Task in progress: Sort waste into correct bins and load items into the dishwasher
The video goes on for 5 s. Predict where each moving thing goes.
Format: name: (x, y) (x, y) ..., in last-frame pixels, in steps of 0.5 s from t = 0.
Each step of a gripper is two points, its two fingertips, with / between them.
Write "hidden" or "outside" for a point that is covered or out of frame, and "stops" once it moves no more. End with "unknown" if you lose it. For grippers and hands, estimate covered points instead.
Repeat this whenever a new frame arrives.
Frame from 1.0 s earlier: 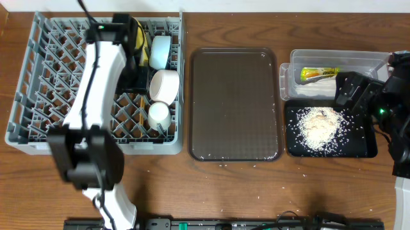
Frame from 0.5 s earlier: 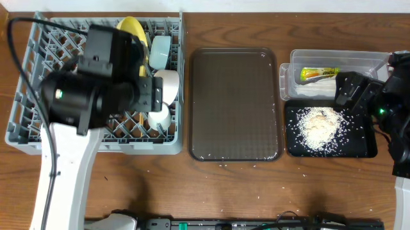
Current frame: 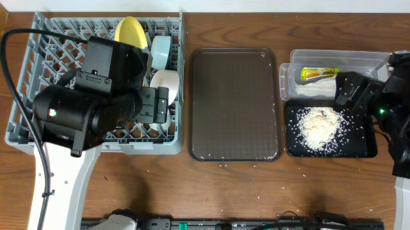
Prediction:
robot's left gripper: (127, 97)/(164, 101) (88, 93)/(129, 91) (94, 126)/(130, 126) (103, 132)/(137, 132) stops
robot's right gripper: (338, 75)/(375, 86) (338, 75)/(375, 86) (338, 75)/(375, 86) (338, 75)/(375, 86) (338, 75)/(375, 86) (338, 75)/(375, 86) (336, 78)/(373, 88) (301, 109)/(340, 100) (293, 128)/(330, 119) (288, 134)/(324, 126) (291, 134)/(326, 128)

